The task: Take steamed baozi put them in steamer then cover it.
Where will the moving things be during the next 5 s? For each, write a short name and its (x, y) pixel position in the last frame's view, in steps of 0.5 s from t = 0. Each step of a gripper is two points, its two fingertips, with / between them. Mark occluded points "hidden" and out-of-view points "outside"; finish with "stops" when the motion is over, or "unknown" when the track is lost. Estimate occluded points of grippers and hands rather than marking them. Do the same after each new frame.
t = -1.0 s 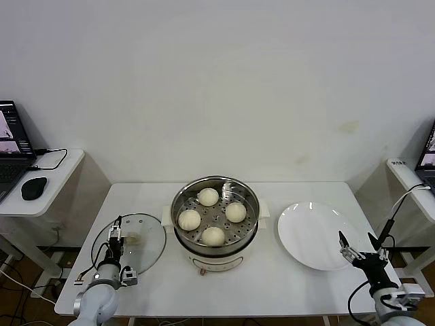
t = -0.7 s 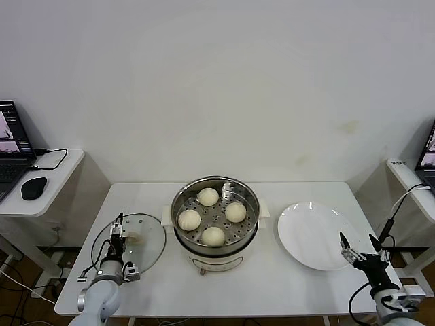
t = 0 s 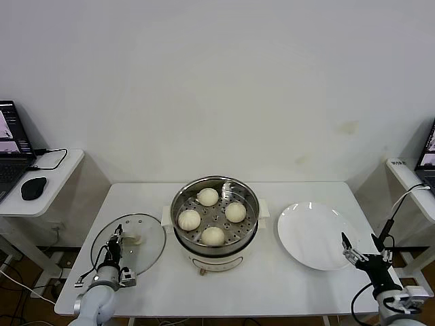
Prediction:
glass lid with cream handle: (128, 244) (116, 246) (99, 233) (108, 212) (147, 200) (180, 199) (194, 203) (208, 207) (216, 210) stops
robot's left gripper: (119, 223)/(121, 229) (112, 225)/(112, 226) (93, 211)/(94, 213) (91, 187)/(92, 189) (133, 176)/(134, 178) (177, 169)/(177, 171) (204, 172)/(204, 174) (210, 180)/(211, 182) (211, 185)/(212, 187) stops
robot's right gripper: (370, 235)/(343, 233) (369, 228)/(341, 226) (362, 220)/(334, 218) (357, 220)/(330, 219) (358, 223)/(331, 221) (357, 225)/(330, 222) (354, 225)/(327, 222) stops

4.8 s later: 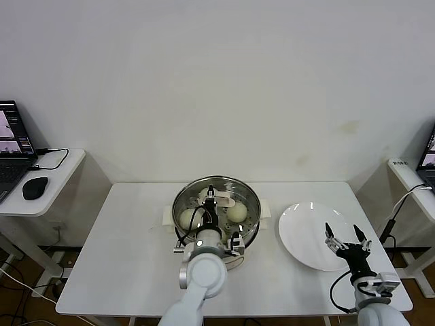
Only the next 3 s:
robot's left gripper: (213, 186)/(213, 188) (213, 185)/(213, 187) (212, 186)/(213, 188) (212, 184)/(213, 193) (212, 184)/(216, 205) (191, 180)/(200, 202) (139, 198)/(166, 215)
robot's right gripper: (353, 226)/(327, 223) (353, 226)/(327, 223) (354, 227)/(328, 223) (355, 227)/(328, 223) (355, 227)/(328, 224) (351, 231)/(325, 228) (341, 236)/(314, 237)

